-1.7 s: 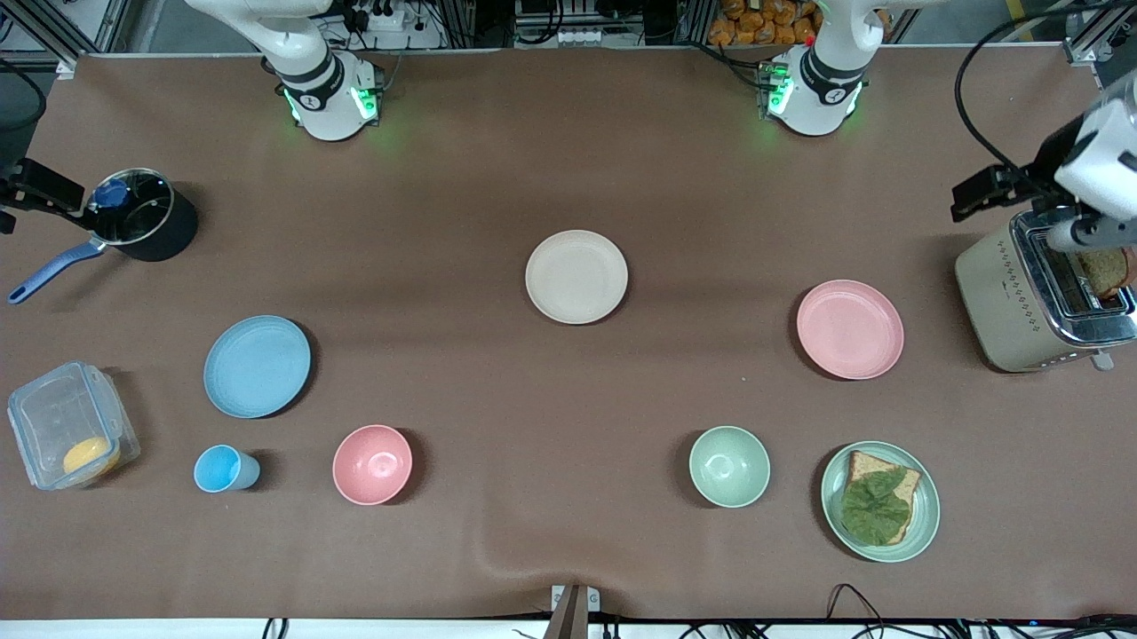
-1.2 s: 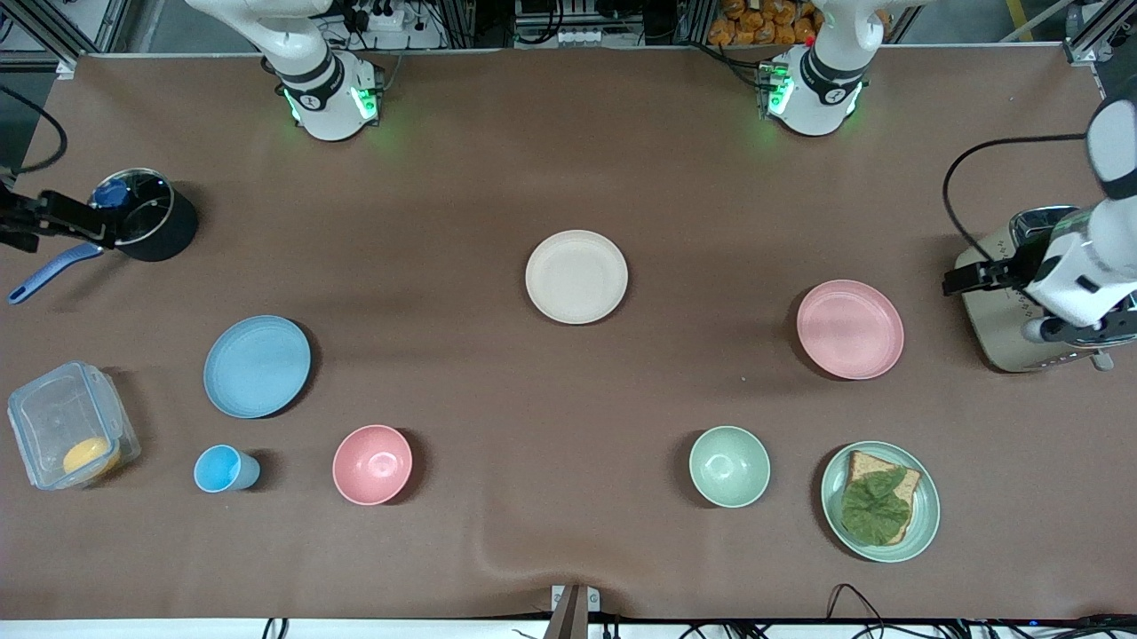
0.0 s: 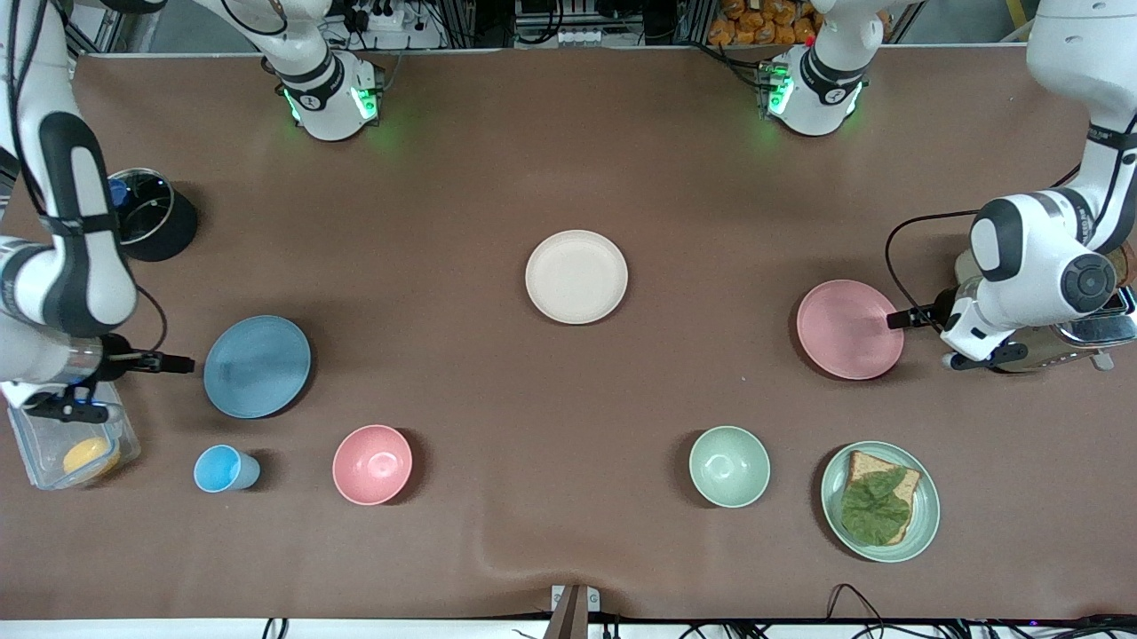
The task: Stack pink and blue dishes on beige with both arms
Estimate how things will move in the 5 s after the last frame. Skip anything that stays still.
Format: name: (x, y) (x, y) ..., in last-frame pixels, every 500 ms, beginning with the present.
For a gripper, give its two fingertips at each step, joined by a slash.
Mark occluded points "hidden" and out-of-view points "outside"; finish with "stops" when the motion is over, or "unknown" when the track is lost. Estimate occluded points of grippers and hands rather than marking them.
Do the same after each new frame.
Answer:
pink plate: (849, 330) (849, 330) (849, 330) (848, 329) (798, 321) (728, 309) (640, 283) (598, 269) (581, 266) (580, 272) (578, 279)
blue plate: (258, 366) (258, 366) (258, 366) (255, 366) (255, 365) (256, 364) (270, 352) (312, 345) (357, 346) (368, 345) (377, 345)
robot's left gripper: (892, 323)/(935, 315) (887, 326)/(920, 320) (888, 325)/(907, 322) (896, 325)/(899, 325) (884, 321)/(886, 321) (783, 313)/(785, 314) (686, 277)/(689, 277) (643, 262)/(646, 262) (629, 260)/(631, 259) (626, 269)/(628, 269) (620, 276)/(629, 275)
robot's right gripper: (139, 360)/(187, 366) (175, 355)/(218, 361) (189, 350)/(230, 357) (207, 352)/(226, 354) (214, 354)/(218, 355) (205, 357)/(208, 357) (217, 343)/(219, 343) (267, 328)/(269, 329) (312, 324)/(314, 325) stops

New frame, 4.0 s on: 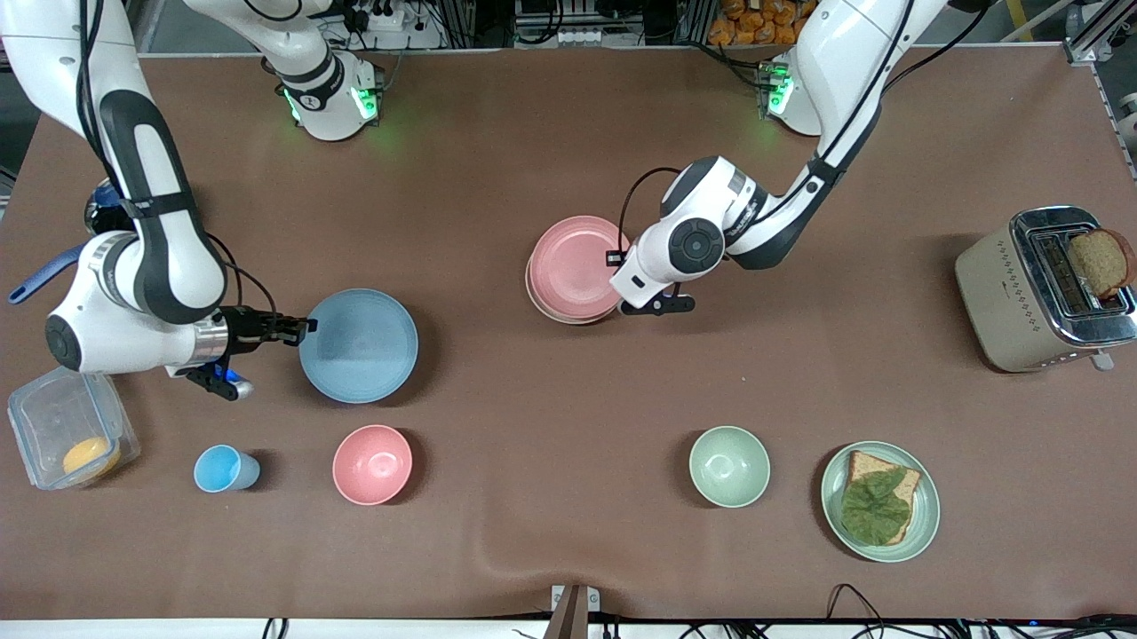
blue plate: (359, 346) (368, 345) (377, 345) (418, 332) (494, 305) (530, 290) (551, 280) (568, 281) stops
robot's left gripper: (628, 260)/(631, 260) (626, 269)/(628, 269) (619, 276)/(629, 275) (659, 292)/(709, 286) (770, 281)/(834, 272) (832, 265)/(901, 256) (902, 244)/(975, 235) (924, 233)/(998, 226) (918, 222)/(993, 216) stops
robot's right gripper: (312, 323)/(314, 324) (313, 319)/(315, 320) (314, 320)/(316, 321) (403, 305)/(405, 306) (461, 274)/(463, 276) (487, 260)/(489, 261) (510, 246)/(513, 248) (525, 256)/(528, 257) (539, 247)/(541, 248) (537, 248)/(541, 250) (515, 247)/(547, 264)

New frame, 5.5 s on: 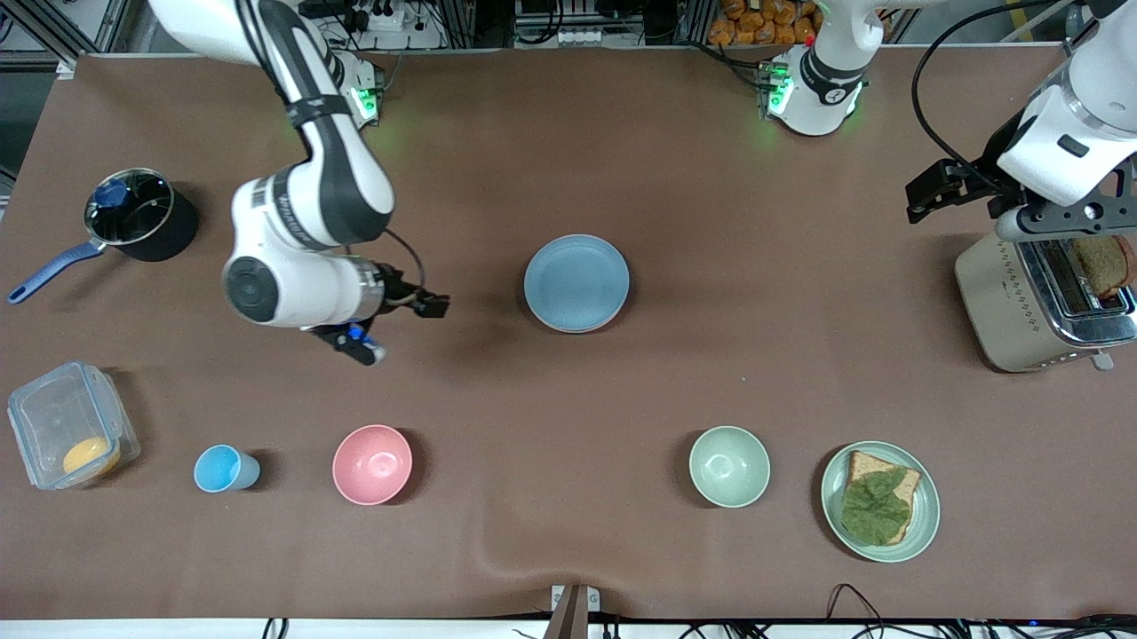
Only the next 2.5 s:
robot's right gripper: (399, 278)/(442, 301) (259, 311)/(306, 326) (157, 309)/(210, 317) (103, 307)/(168, 313) (81, 283)/(147, 286) (83, 257)/(153, 256)

